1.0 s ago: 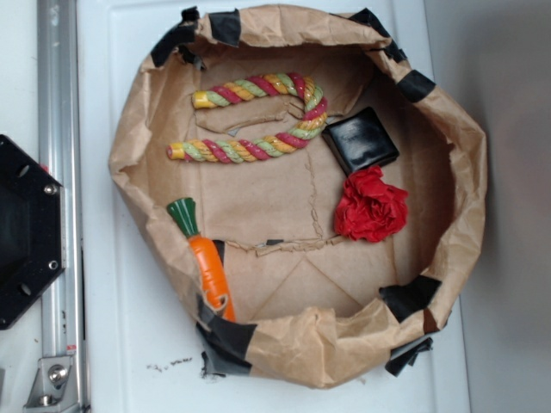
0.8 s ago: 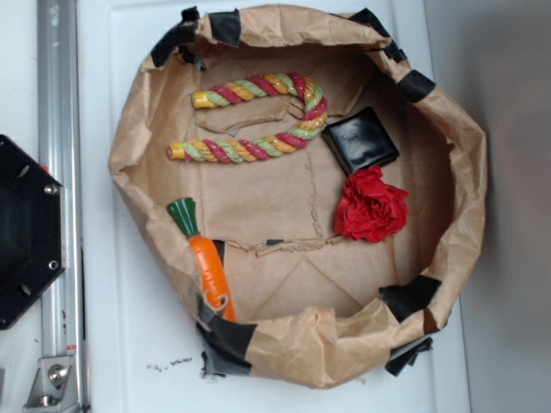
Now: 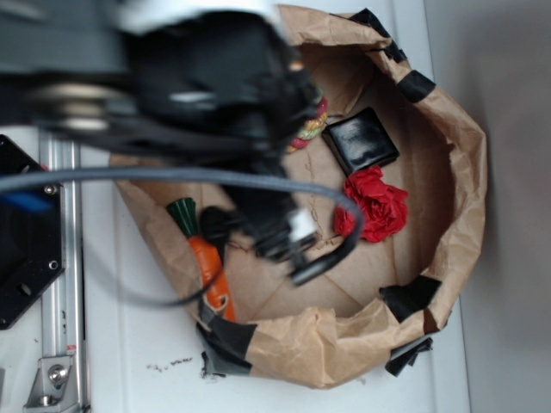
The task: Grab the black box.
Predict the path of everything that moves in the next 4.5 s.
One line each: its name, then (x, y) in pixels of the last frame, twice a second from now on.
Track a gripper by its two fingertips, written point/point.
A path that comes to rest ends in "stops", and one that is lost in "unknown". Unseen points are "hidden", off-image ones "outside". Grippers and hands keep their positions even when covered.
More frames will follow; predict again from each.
black box: (361, 142) (361, 142) (361, 142) (361, 142) (361, 142) (360, 143) (358, 150) (358, 169) (339, 194) (305, 189)
red crumpled paper: (370, 206) (370, 206) (370, 206) (382, 203) (378, 206) (374, 207) (369, 211) (344, 224) (333, 283) (335, 275)
multicolored twisted rope: (256, 119) (256, 119) (256, 119) (256, 119) (256, 119) (256, 119) (256, 119) (251, 122) (236, 136) (220, 140)
black robot gripper: (258, 90)/(267, 168) (296, 94)/(308, 163) (314, 99)/(327, 162) (332, 85)/(340, 141) (333, 79)/(343, 134) (354, 91)/(362, 145) (378, 109)/(379, 159) (385, 122)/(376, 175) (361, 143)/(356, 195) (322, 132)/(321, 188)

